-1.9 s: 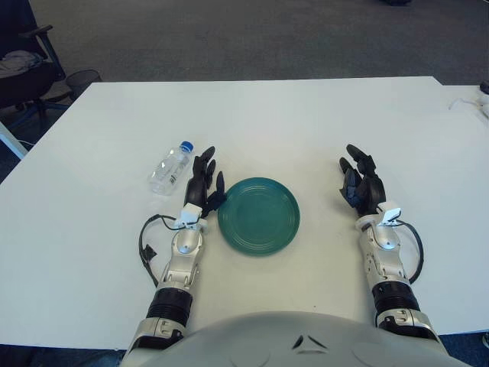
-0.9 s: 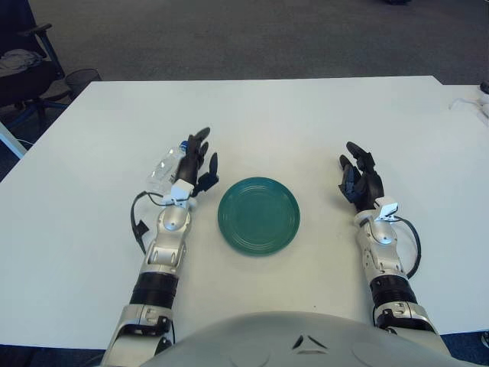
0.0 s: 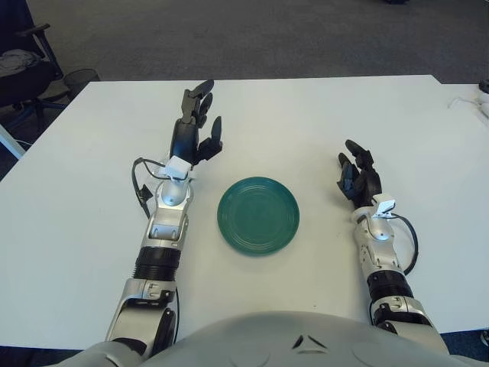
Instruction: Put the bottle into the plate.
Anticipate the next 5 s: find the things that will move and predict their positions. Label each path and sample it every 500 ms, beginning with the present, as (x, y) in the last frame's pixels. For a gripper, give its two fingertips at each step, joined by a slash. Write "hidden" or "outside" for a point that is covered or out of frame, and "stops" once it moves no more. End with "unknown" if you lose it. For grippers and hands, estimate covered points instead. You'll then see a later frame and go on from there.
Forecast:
left gripper: (219, 117)/(212, 80) (212, 115)/(191, 59) (186, 141)/(162, 83) (167, 143)/(136, 77) (160, 149)/(129, 83) (165, 160)/(139, 101) (179, 162)/(157, 109) (189, 163)/(169, 113) (196, 161)/(174, 114) (200, 160)/(176, 114) (196, 161)/(170, 115)
right gripper: (341, 153)/(347, 141) (339, 152)/(345, 140) (339, 151)/(345, 138) (335, 149)/(341, 137) (332, 147)/(338, 135) stops

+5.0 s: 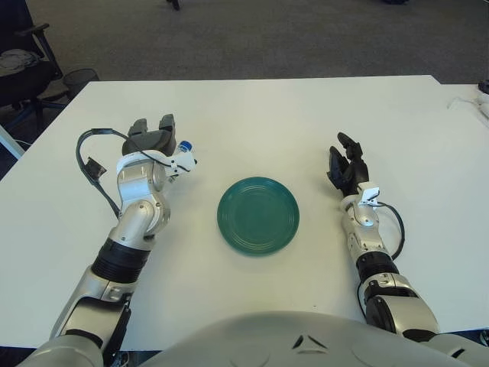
left gripper: (196, 161)/(170, 115) (188, 170)/(168, 125) (184, 176)/(168, 132) (182, 182)/(169, 139) (185, 185)/(172, 141) (184, 179)/(166, 138) (184, 178)/(162, 138) (183, 176)/(157, 138) (183, 175)/(154, 138) (183, 173)/(152, 138) (183, 170)/(151, 136)

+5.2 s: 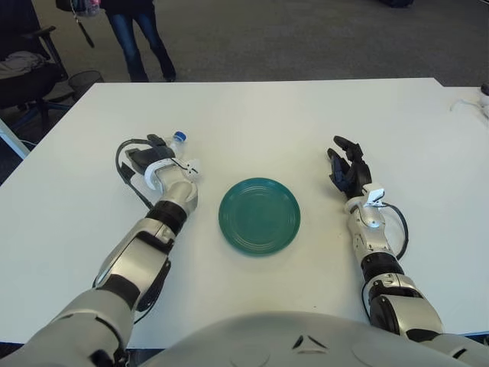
clear plastic bottle with blue cap: (167, 160) (168, 158) (169, 156) (169, 155) (169, 155) (169, 155) (181, 155) (195, 149) (209, 139) (225, 128) (243, 143)
left gripper: (183, 169)/(151, 135) (182, 167)/(155, 135) (180, 165)/(160, 135) (180, 164)/(160, 135) (180, 164)/(160, 135) (180, 164)/(162, 135) (192, 163)/(183, 137) (206, 158)/(205, 131) (221, 150)/(223, 120) (235, 138)/(239, 109) (248, 153)/(259, 125)

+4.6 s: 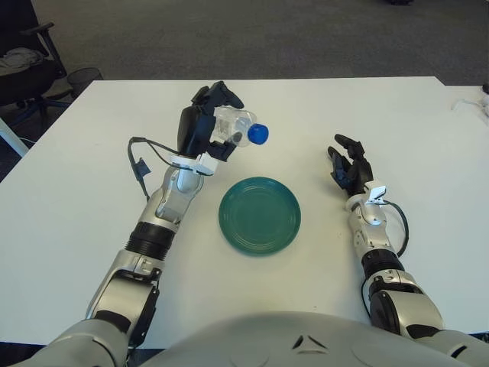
clear plastic bottle with blue cap: (228, 126) (247, 147) (265, 167) (267, 176) (265, 182) (262, 187) (259, 190) (257, 194) (257, 199) (258, 203) (264, 212)
left gripper: (238, 135)/(242, 106) (250, 157)/(263, 130) (262, 179)/(285, 154) (259, 187)/(286, 165) (253, 190)/(283, 172) (248, 192)/(281, 177) (243, 193)/(279, 182) (239, 196)/(279, 185) (240, 205)/(286, 181) (240, 214)/(293, 177) (238, 218)/(296, 174)

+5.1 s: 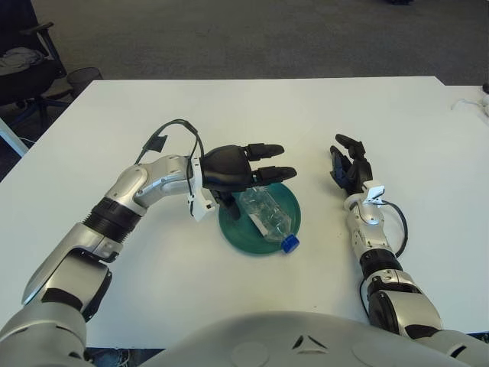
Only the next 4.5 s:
left gripper: (238, 219)/(296, 174) (238, 212)/(296, 163) (235, 206)/(290, 154) (248, 159)/(270, 83) (197, 99)/(180, 63) (195, 112)/(183, 78) (193, 126)/(185, 94) (197, 137)/(190, 108) (204, 147)/(198, 120) (208, 152)/(203, 128)

